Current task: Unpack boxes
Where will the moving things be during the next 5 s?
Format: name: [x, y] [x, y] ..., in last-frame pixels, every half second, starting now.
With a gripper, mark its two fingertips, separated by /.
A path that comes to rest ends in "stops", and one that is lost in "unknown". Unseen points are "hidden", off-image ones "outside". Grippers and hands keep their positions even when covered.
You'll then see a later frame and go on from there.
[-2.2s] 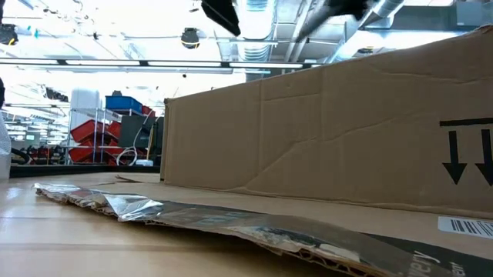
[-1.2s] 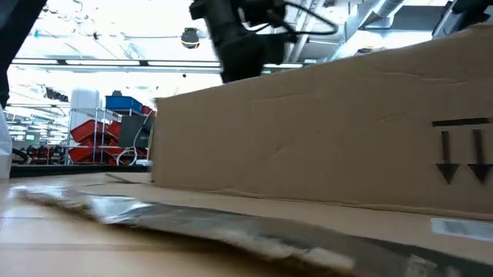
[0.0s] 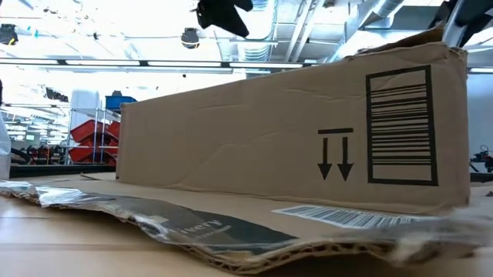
brown cardboard box: [295, 143] [297, 145] [310, 144] [310, 144] [310, 143] [331, 140] [353, 138] [370, 137] [385, 136] [401, 135] [380, 137]
grey box cutter: [456, 19] [454, 25] [461, 18] [454, 22] [463, 12] [463, 13] [464, 15] hidden hidden hidden hidden
left gripper: [247, 36]/[252, 9] [270, 52]/[284, 17] [299, 72]/[321, 41] [301, 72]/[324, 41] [303, 37]/[316, 0] [306, 63]/[321, 44] [308, 89]/[326, 87] [308, 98]/[327, 98] [308, 103]/[325, 101] [308, 108]/[324, 103] [290, 60]/[302, 39]
right gripper: [448, 32]/[461, 45] [441, 29]/[454, 33] [448, 29]/[464, 32] [439, 37]/[451, 42] [451, 23]/[470, 32] [451, 23]/[472, 30] [452, 23]/[474, 27] [439, 22]/[462, 21] [421, 21]/[447, 15] [404, 19]/[431, 8] [382, 20]/[412, 8]

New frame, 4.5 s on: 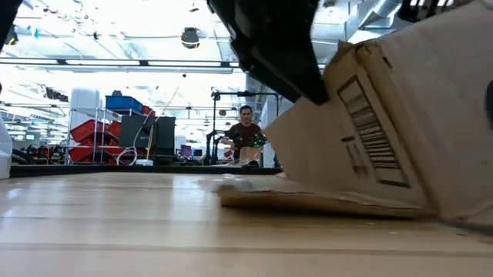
brown cardboard box: [401, 135] [380, 137] [368, 138] stops
grey box cutter: hidden hidden [366, 16] [331, 24] [316, 29] [305, 33] [293, 36] [288, 25] [283, 13] [279, 14] [277, 17]
left gripper: [308, 108]/[324, 103] [290, 60]/[302, 39] [283, 21]/[289, 0] [298, 22]/[296, 0] [302, 28]/[300, 3] [298, 25]/[300, 8] [294, 22]/[300, 13] [287, 11]/[295, 7] [280, 0]/[289, 0] [276, 0]/[286, 0] [274, 0]/[283, 0]
right gripper: [404, 19]/[431, 8] [382, 20]/[412, 8] [352, 26]/[370, 13] [325, 35]/[325, 24] [321, 43]/[319, 33] [326, 50]/[325, 43] [332, 58]/[331, 52] [315, 42]/[325, 27] [294, 34]/[308, 9] [285, 55]/[277, 32] [289, 44]/[275, 21]

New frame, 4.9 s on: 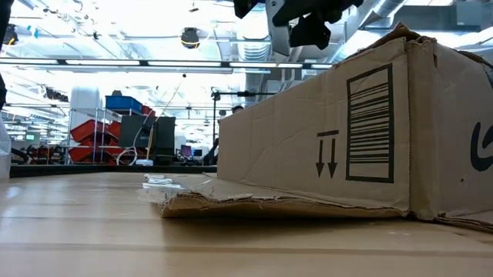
grey box cutter: [277, 17] [277, 19] [276, 21] [294, 16] [312, 11] [318, 10] [333, 9] [351, 10] [345, 16] [364, 7] [357, 9]
left gripper: [274, 0]/[283, 0] [273, 1]/[283, 0] [273, 2]/[282, 0] [287, 1]/[295, 0] [301, 0]/[309, 0] [305, 0]/[313, 0] outside outside [318, 0]/[324, 0] [326, 2]/[332, 0] [323, 4]/[329, 0]
right gripper: [289, 44]/[273, 22] [288, 43]/[279, 20] [288, 42]/[284, 18] [295, 36]/[294, 12] [303, 30]/[304, 6] [306, 21]/[307, 6] [324, 19]/[326, 9] [346, 24]/[348, 14] [340, 33]/[343, 22] [350, 27]/[364, 3] [344, 44]/[359, 4]

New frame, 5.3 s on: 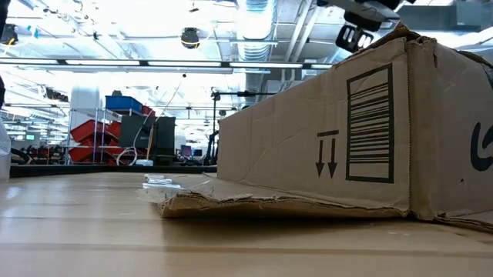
brown cardboard box: [368, 138] [368, 138] [368, 138] [368, 138] [368, 138] [368, 138] [368, 138] [368, 138] [368, 138] [362, 138] [345, 137]
grey box cutter: [360, 7] [364, 5] [353, 4] [342, 3] [332, 2] [322, 1] [308, 9] [285, 31] [276, 65] [277, 59] [252, 22]
left gripper: [324, 5]/[330, 0] [327, 3]/[334, 0] [325, 2]/[332, 0] [322, 1]/[330, 0] [316, 0]/[325, 0] [308, 0]/[317, 0] [299, 6]/[309, 6] [291, 20]/[301, 20] [283, 65]/[295, 68] [285, 62]/[297, 66] outside
right gripper: [343, 44]/[362, 0] [347, 40]/[367, 0] [343, 29]/[361, 11] [340, 18]/[356, 21] [335, 15]/[348, 25] [329, 16]/[338, 23] [333, 24]/[340, 30] [349, 43]/[360, 50] [359, 60]/[373, 60] [371, 45]/[393, 45] [353, 14]/[370, 19]

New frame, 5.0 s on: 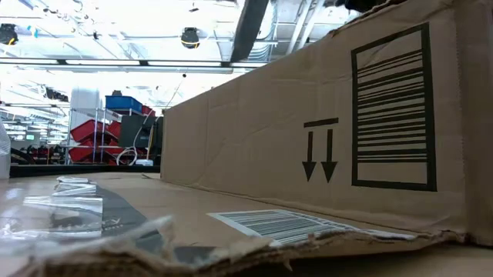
grey box cutter: [252, 22] hidden hidden hidden hidden [294, 43] [296, 50] [294, 48] [292, 46] [293, 51] [288, 54]
left gripper: outside outside [148, 0]/[156, 0] [150, 1]/[158, 0] [150, 5]/[162, 0] [246, 35]/[251, 14] [255, 32]/[277, 12] [256, 57]/[279, 35] [258, 83]/[281, 57] [257, 87]/[285, 53] [252, 83]/[282, 44]
right gripper: [353, 14]/[370, 19] [344, 15]/[354, 12] [321, 16]/[328, 12] [307, 18]/[314, 14] [310, 25]/[318, 19] [321, 33]/[333, 54] [320, 45]/[333, 60] [321, 45]/[333, 60] [321, 46]/[333, 59] [323, 49]/[335, 62] [329, 50]/[342, 59]

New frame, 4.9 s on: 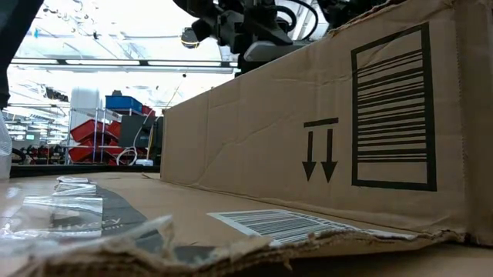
brown cardboard box: [345, 137] [345, 137] [345, 137] [346, 137] [350, 137] [343, 139] [337, 140] [336, 140] [332, 141] [344, 140] [364, 140]
grey box cutter: [294, 56] [264, 45] [234, 38] [211, 59] [216, 102] [223, 50] [230, 8] hidden [264, 16] [267, 17] hidden
left gripper: [256, 86]/[289, 45] [237, 72]/[255, 40] [218, 64]/[224, 41] [203, 84]/[207, 69] [219, 112]/[212, 117] [210, 63]/[212, 53] [203, 25]/[212, 2] outside [222, 32]/[232, 0] [226, 38]/[237, 0] outside
right gripper: [325, 52]/[337, 64] [346, 38]/[360, 39] [364, 25]/[380, 18] [386, 24]/[402, 22] [445, 46]/[466, 58] [399, 54]/[423, 64] [368, 62]/[394, 71] [392, 70]/[413, 77] [391, 74]/[402, 73] [393, 75]/[412, 80] [401, 40]/[415, 45]

